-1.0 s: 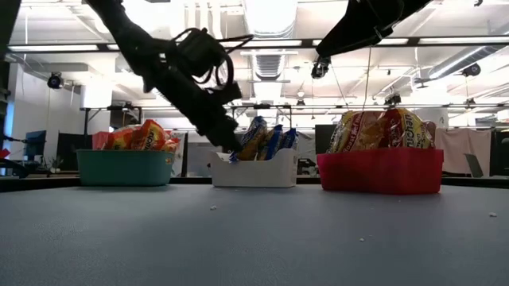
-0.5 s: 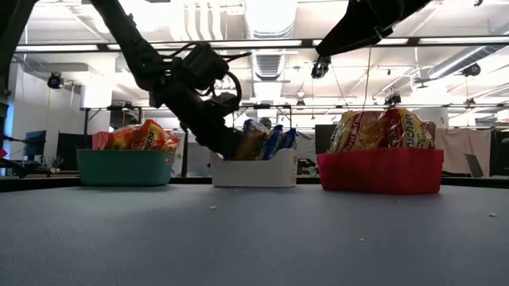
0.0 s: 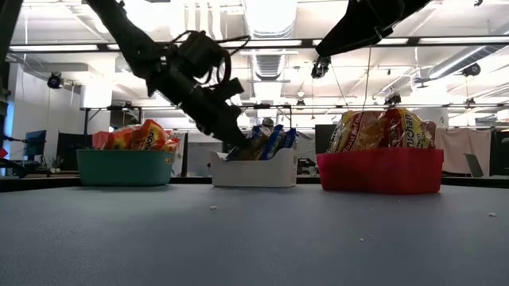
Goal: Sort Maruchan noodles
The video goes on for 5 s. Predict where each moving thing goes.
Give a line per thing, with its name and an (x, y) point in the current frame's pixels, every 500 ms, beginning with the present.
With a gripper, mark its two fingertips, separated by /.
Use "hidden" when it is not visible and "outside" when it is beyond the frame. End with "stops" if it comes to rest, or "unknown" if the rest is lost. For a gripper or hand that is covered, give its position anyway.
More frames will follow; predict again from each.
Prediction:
robot's left gripper: (248, 147)/(248, 147) (229, 137)/(229, 137) (244, 143)/(244, 143) (246, 130)/(246, 130) (212, 71)/(212, 71) (152, 39)/(152, 39) (132, 54)/(132, 54) (131, 68)/(131, 68) (131, 84)/(131, 84) stops
robot's right gripper: (314, 54)/(318, 57) (314, 54)/(318, 57) (314, 55)/(317, 58) (314, 56)/(317, 58) (318, 45)/(320, 50) (346, 37)/(345, 47) (370, 40)/(367, 51) (386, 39)/(382, 51) (403, 34)/(395, 46) (399, 38)/(393, 53) (398, 42)/(391, 59)

